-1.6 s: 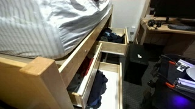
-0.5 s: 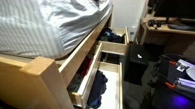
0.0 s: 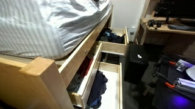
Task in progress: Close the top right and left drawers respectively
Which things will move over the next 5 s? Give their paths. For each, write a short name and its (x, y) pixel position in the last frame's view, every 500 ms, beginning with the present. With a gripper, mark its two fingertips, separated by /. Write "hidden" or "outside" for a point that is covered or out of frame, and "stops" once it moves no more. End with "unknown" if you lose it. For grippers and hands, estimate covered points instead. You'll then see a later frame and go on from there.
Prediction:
gripper: (165, 16)/(156, 16) (164, 24)/(155, 24) (159, 32)/(150, 31) (150, 43)/(142, 43) (149, 42)/(141, 43) (142, 47)/(135, 46) (135, 44)/(128, 42) (132, 42)/(126, 39) (133, 42)/(127, 40) (138, 42)/(131, 41) (133, 46)/(126, 43)

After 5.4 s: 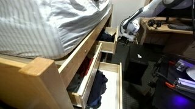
wooden drawer with dark and blue clothes: (105, 40) (96, 39) (92, 38) stops
gripper: (124, 46)/(118, 43) (110, 41)/(105, 39) (114, 41)/(108, 39) (121, 34)/(114, 33) (121, 33)/(115, 31) (119, 44)/(112, 43) (116, 47)/(110, 46) (115, 46)/(109, 46) (111, 44)/(105, 44) (111, 43)/(105, 44) (111, 45)/(106, 44)

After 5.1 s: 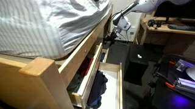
wooden drawer with red and grey clothes: (81, 73) (78, 72) (77, 72) (76, 72) (71, 71) (69, 71) stops
gripper: (110, 46)/(105, 45) (104, 48)/(100, 46) (103, 48)/(100, 46) (101, 58)/(98, 56) (95, 58)/(93, 57) (92, 60)/(90, 60) (94, 56)/(91, 57) (94, 52)/(90, 53) (100, 56)/(93, 57) (97, 57)/(87, 59) (96, 39)/(82, 38)

